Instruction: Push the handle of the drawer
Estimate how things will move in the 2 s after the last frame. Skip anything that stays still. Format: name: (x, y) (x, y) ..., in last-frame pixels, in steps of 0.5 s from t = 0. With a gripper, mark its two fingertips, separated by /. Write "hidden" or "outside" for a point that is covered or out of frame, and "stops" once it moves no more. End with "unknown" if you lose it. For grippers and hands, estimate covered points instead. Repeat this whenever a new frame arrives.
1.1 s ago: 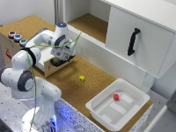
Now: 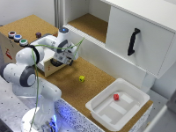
robot gripper: (69, 65)/(71, 64) (69, 66)/(71, 65) (69, 66)/(71, 65) (67, 65)/(69, 64) (65, 64)/(68, 63)

